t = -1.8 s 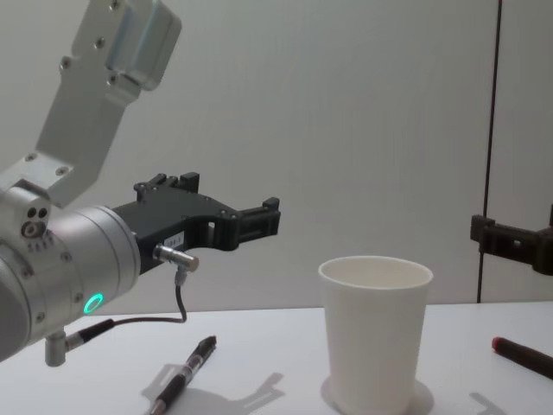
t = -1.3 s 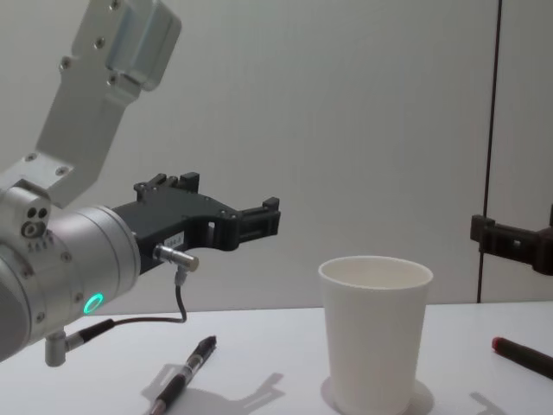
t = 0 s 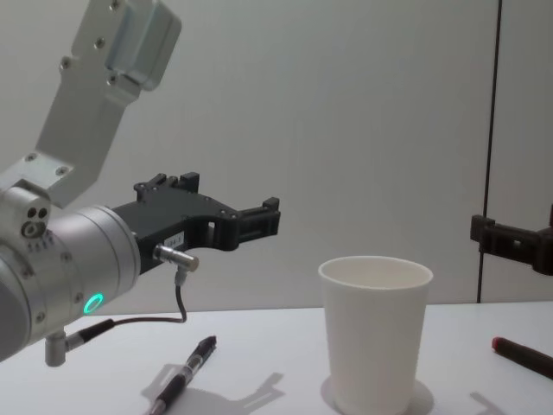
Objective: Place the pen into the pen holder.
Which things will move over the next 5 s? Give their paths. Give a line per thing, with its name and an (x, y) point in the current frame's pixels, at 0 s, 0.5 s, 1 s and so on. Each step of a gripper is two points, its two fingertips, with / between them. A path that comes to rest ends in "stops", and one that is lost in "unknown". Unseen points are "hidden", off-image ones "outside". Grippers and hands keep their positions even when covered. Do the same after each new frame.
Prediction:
right gripper: (477, 226)/(551, 214) (472, 233)/(545, 217) (466, 240)/(537, 220) (469, 252)/(533, 229) (503, 279)/(544, 258) (529, 308)/(551, 287) (518, 335)/(551, 315) (496, 354)/(551, 334) (487, 367)/(545, 345) (486, 368)/(538, 348) (484, 369)/(532, 350)

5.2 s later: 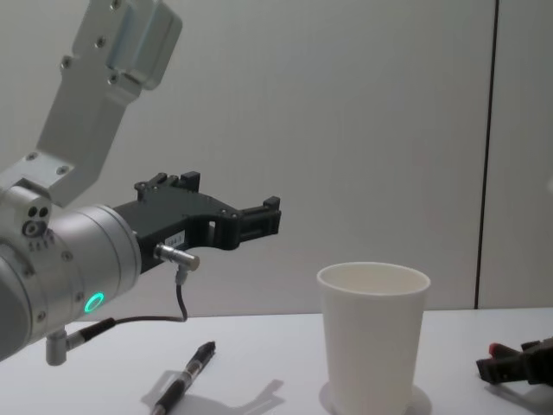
black marker with red ends: (544, 373) (544, 374) (543, 376) (543, 377) (542, 379) (542, 381) (542, 381) (537, 370) (522, 314) (506, 223) (494, 140)
black and silver ballpoint pen: (182, 383) (185, 382) (187, 382) (189, 381) (190, 380) (190, 380) (190, 380) (185, 377) (177, 372) (179, 377) (183, 377)
right gripper: (483, 369)/(529, 351) (485, 369)/(526, 352) (488, 368)/(523, 353) (491, 367)/(520, 355) (495, 367)/(517, 356) (498, 366)/(515, 357) (499, 365)/(514, 357) (493, 352)/(508, 344) (474, 289)/(490, 283) (456, 191)/(474, 185) (444, 100)/(464, 94)

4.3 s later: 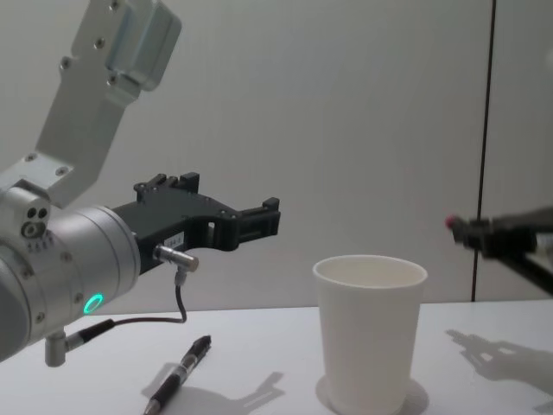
black marker with red ends: (511, 262) (499, 165) (484, 124) (431, 150) (399, 160) (376, 162) (352, 164) (343, 263) (357, 300) (361, 303) (361, 303)
right gripper: (461, 233)/(478, 227) (449, 128)/(468, 121) (434, 80)/(455, 74) (381, 104)/(402, 98) (351, 113)/(372, 107) (327, 115)/(349, 109) (304, 116)/(327, 110) (294, 117)/(322, 113) (279, 119)/(331, 114) (293, 122)/(359, 116) (378, 150)/(445, 141)

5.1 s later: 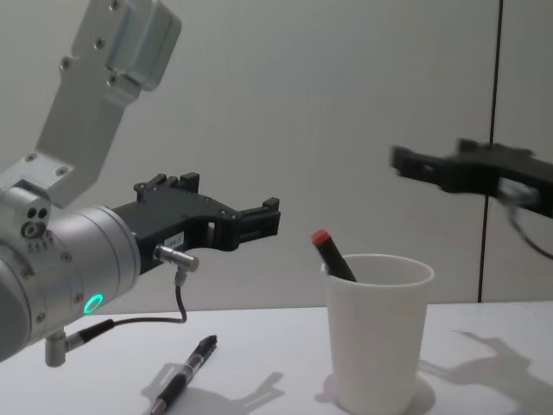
left gripper: (192, 182)/(273, 208) (192, 182)/(273, 208) (192, 182)/(273, 208) (192, 182)/(273, 209) (194, 190)/(275, 218) (196, 229)/(277, 254) (176, 261)/(261, 282) (156, 294)/(245, 309) (145, 317)/(236, 330) (167, 309)/(252, 333) (162, 318)/(247, 341)
right gripper: (398, 157)/(465, 148) (518, 227)/(551, 215) (519, 234)/(551, 222) (492, 232)/(551, 219) (478, 226)/(551, 214) stops

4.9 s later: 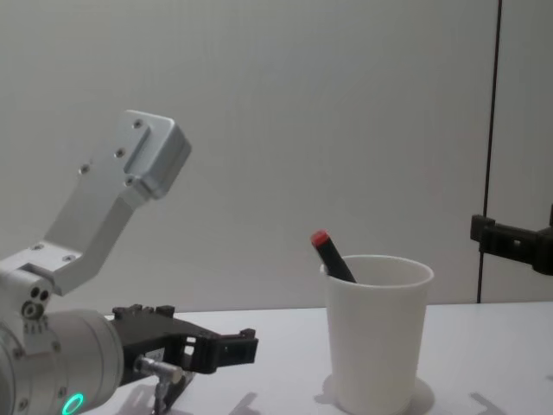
black and silver ballpoint pen: (183, 377) (183, 377) (183, 377) (183, 377) (183, 377) (183, 377) (186, 377) (193, 378) (197, 378) (186, 350) (158, 278)
left gripper: (166, 315)/(250, 340) (146, 330)/(234, 345) (147, 346)/(234, 361) (149, 362)/(235, 378) (151, 373)/(230, 388) (156, 378)/(218, 390) (161, 382)/(207, 391) (167, 383)/(198, 389) (171, 383)/(191, 388) (161, 355)/(180, 359) (135, 282)/(154, 285)

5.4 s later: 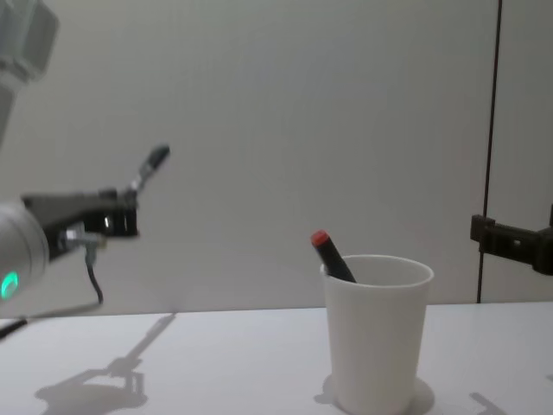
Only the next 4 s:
black and silver ballpoint pen: (131, 192) (97, 79) (81, 32) (122, 80) (151, 118) (163, 124) (176, 124) (183, 131) (186, 133)
left gripper: (109, 197)/(130, 200) (76, 86)/(98, 87) (61, 38)/(83, 41) (96, 85)/(118, 89) (122, 122)/(144, 127) (133, 129)/(155, 134) (146, 130)/(168, 134) (153, 137)/(176, 141) (156, 139)/(179, 144)
right gripper: (477, 226)/(551, 214) (461, 220)/(539, 212) (409, 187)/(482, 195) (360, 118)/(414, 156) (325, 92)/(370, 149) (297, 142)/(348, 191) (264, 149)/(318, 197) (250, 75)/(302, 135) (226, 79)/(280, 141)

